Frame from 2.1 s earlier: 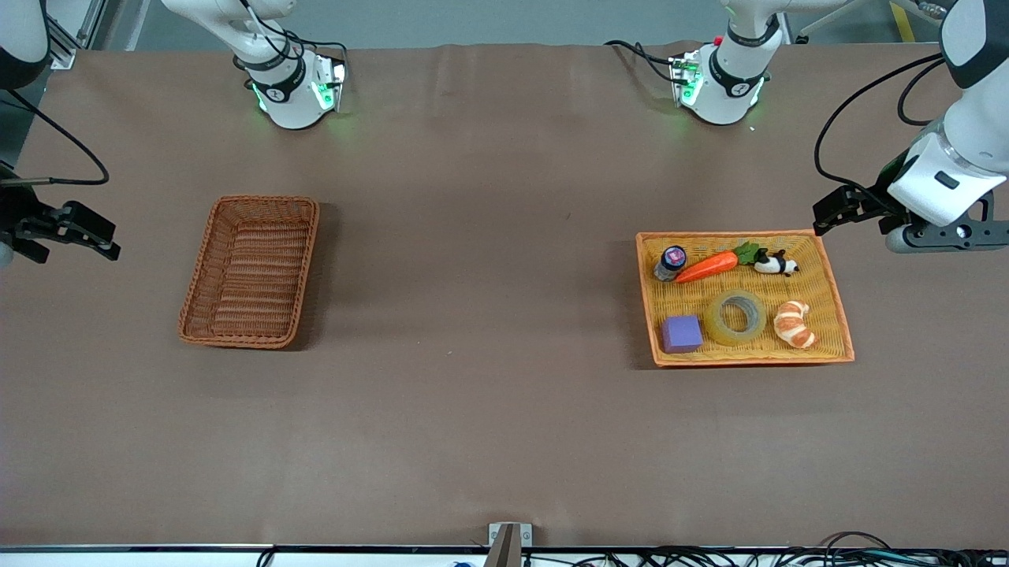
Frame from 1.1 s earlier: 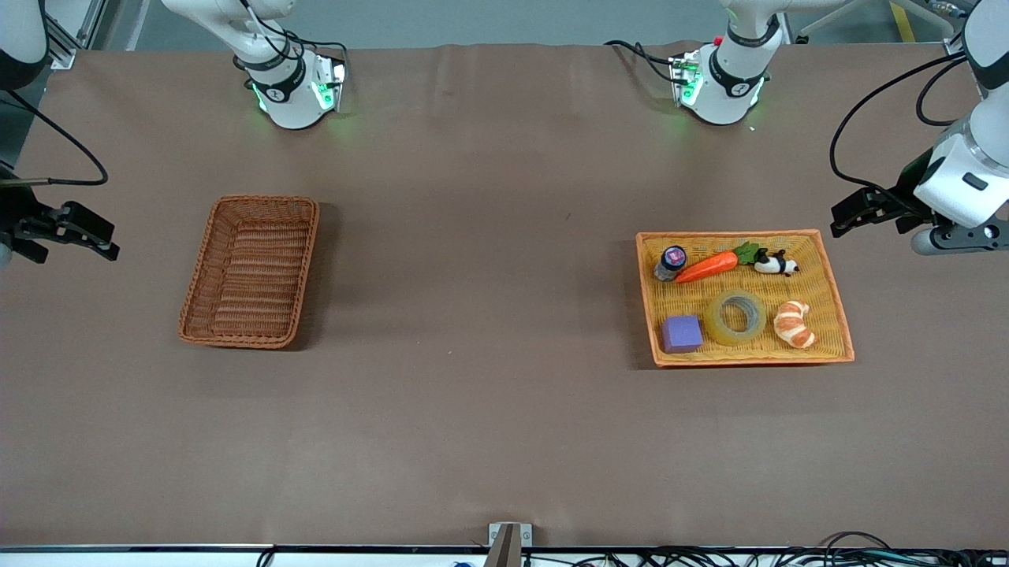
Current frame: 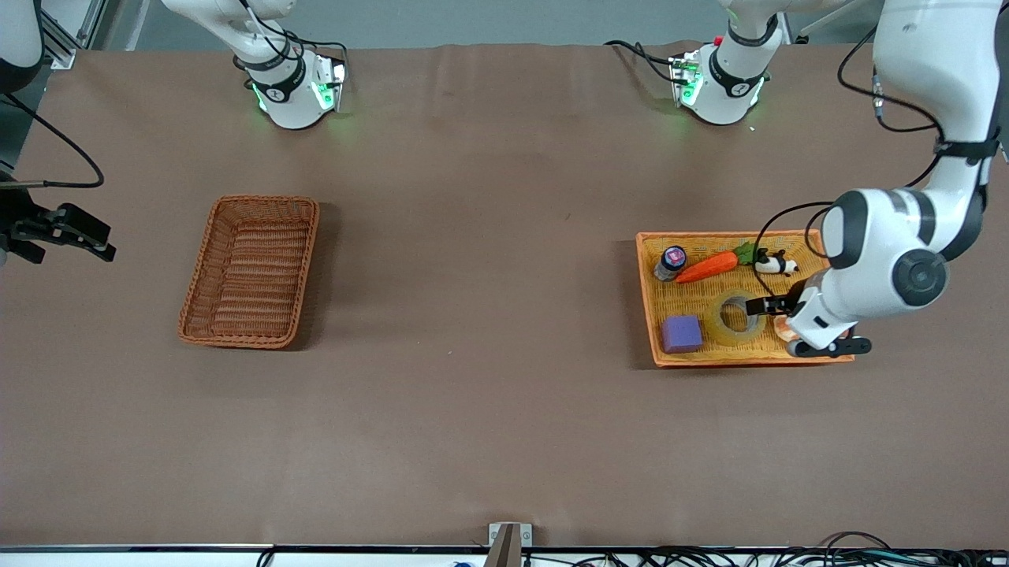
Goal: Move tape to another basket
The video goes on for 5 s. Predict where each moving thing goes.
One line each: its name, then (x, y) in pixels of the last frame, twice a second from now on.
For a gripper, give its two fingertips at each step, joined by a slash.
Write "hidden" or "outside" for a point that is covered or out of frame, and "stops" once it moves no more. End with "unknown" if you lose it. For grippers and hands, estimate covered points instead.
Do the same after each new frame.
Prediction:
yellowish tape roll: (733, 317) (733, 317) (737, 319) (743, 323) (651, 308) (526, 286) (463, 276) (449, 276) stops
robot's left gripper: (750, 311)/(794, 307) (733, 317)/(768, 315) (741, 318)/(753, 317) (755, 325)/(765, 324) (683, 313)/(694, 314) (530, 282)/(540, 282) (473, 274)/(482, 275) (459, 277)/(474, 279) (469, 258)/(514, 260) (601, 279)/(657, 278) (742, 261)/(805, 254)
robot's right gripper: (44, 257)/(109, 256) (45, 257)/(110, 256) (44, 256)/(109, 255) (43, 256)/(108, 255) (44, 256)/(109, 255) (51, 253)/(114, 252) (55, 253)/(118, 252) (55, 253)/(118, 252) (99, 254)/(160, 248) (304, 268)/(355, 261) (398, 270)/(440, 266)

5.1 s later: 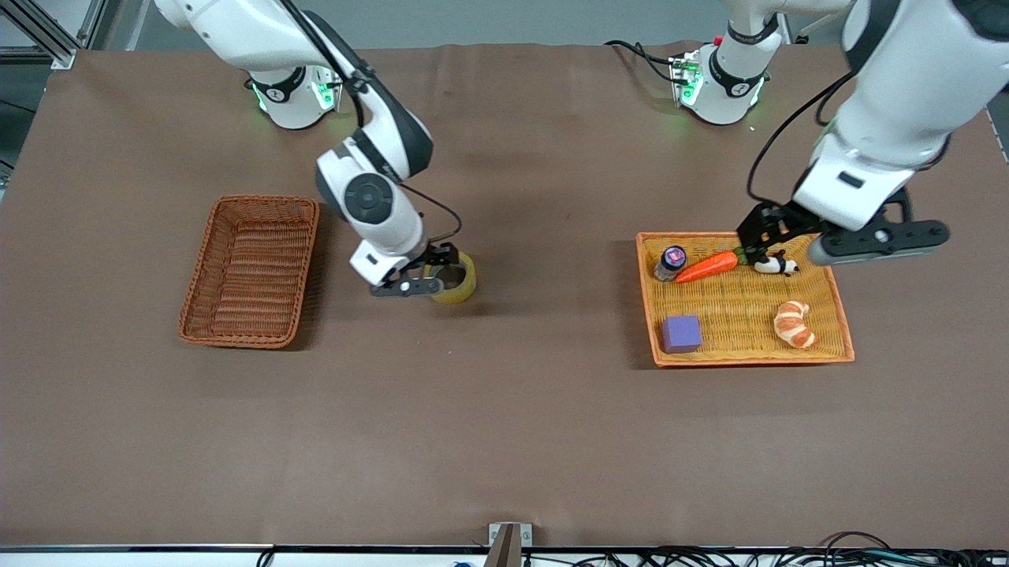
yellowish tape roll: (449, 276) (449, 276) (449, 276) (449, 276) (406, 286) (294, 277) (262, 273) (252, 272) stops
robot's left gripper: (751, 257)/(814, 251) (796, 233)/(855, 230) (771, 229)/(830, 228) (778, 231)/(837, 230) (784, 238)/(844, 236) (787, 242)/(848, 241) (792, 245)/(852, 243) (800, 247)/(861, 244) (799, 248)/(860, 245) (799, 248)/(859, 244) (791, 238)/(851, 236)
robot's right gripper: (404, 268)/(446, 265) (410, 269)/(450, 268) (408, 274)/(444, 274) (424, 278)/(436, 279) (396, 286)/(406, 287) (261, 280)/(271, 281) (228, 264)/(238, 265) (223, 269)/(233, 270) (214, 272)/(237, 273) (149, 300)/(197, 302) (87, 277)/(145, 276)

